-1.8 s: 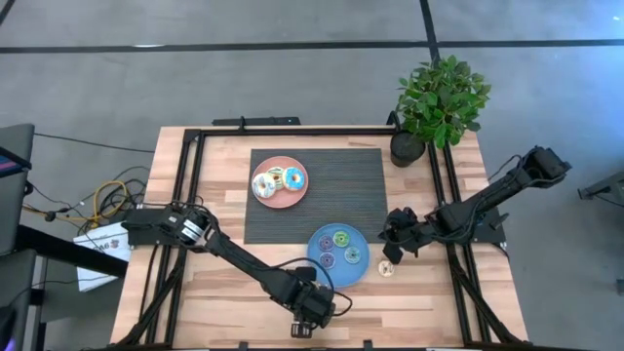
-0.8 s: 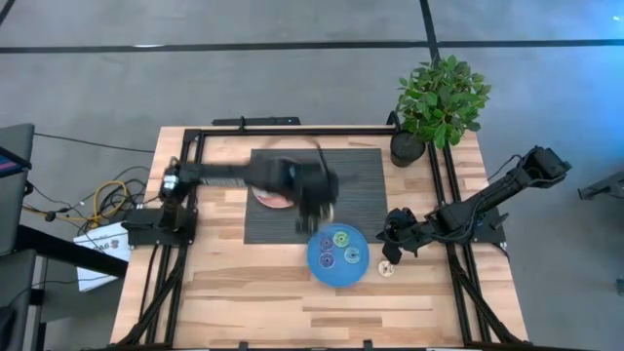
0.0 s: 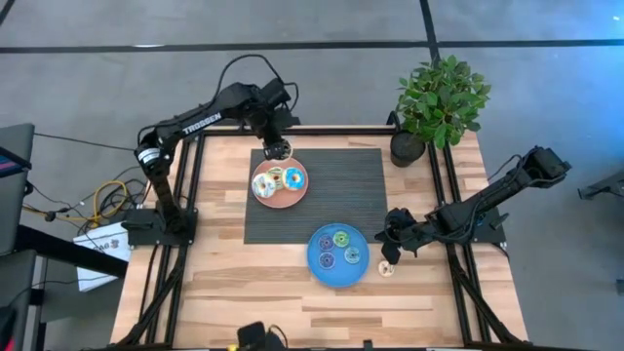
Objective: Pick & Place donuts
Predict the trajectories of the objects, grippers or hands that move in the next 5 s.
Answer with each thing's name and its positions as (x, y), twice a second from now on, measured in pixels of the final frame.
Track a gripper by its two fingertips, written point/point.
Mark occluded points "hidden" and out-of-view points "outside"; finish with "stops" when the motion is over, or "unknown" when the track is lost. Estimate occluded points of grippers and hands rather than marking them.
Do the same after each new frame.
chocolate sprinkled donut: (280, 151) (274, 153) (272, 169) stops
robot's left gripper: (277, 140)/(278, 146) (271, 146)/(274, 150) (269, 162)/(271, 165) (270, 161)/(272, 165) (274, 162)/(276, 167) (273, 160)/(276, 169) (272, 155)/(276, 164) (263, 150)/(267, 158) (266, 164)/(267, 172) (255, 206)/(255, 212) (249, 218)/(248, 220)

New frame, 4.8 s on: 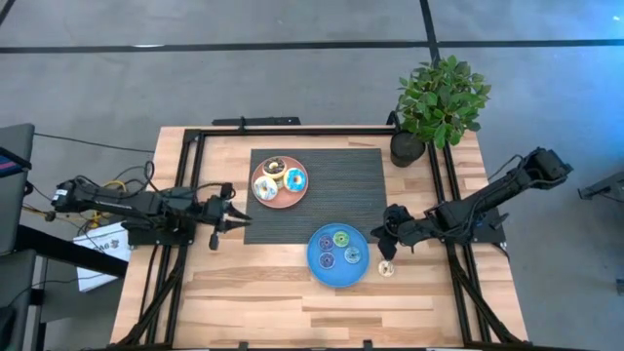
small white drizzled donut: (386, 268) (386, 268) (386, 268) (386, 268) hidden hidden hidden hidden (361, 255) (342, 257) hidden
robot's right gripper: (371, 233)/(372, 233) (371, 232)/(371, 231) (369, 229)/(369, 229) (391, 243)/(391, 243) (394, 272)/(399, 267) (385, 278)/(397, 261) (382, 274)/(391, 260) (383, 272)/(389, 263) (371, 263)/(377, 255) (339, 273)/(345, 265) (339, 275)/(346, 266)

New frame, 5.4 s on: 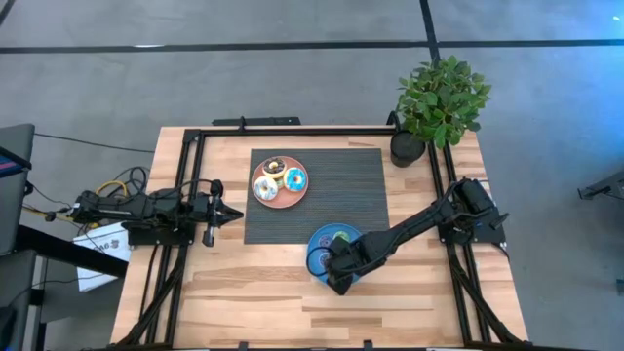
robot's right gripper: (341, 274)/(350, 262) (341, 264)/(349, 252) (348, 224)/(348, 224) (363, 227)/(363, 227) (393, 222)/(393, 222) (384, 213)/(384, 213) (384, 213)/(384, 213) (393, 217)/(393, 217) stops

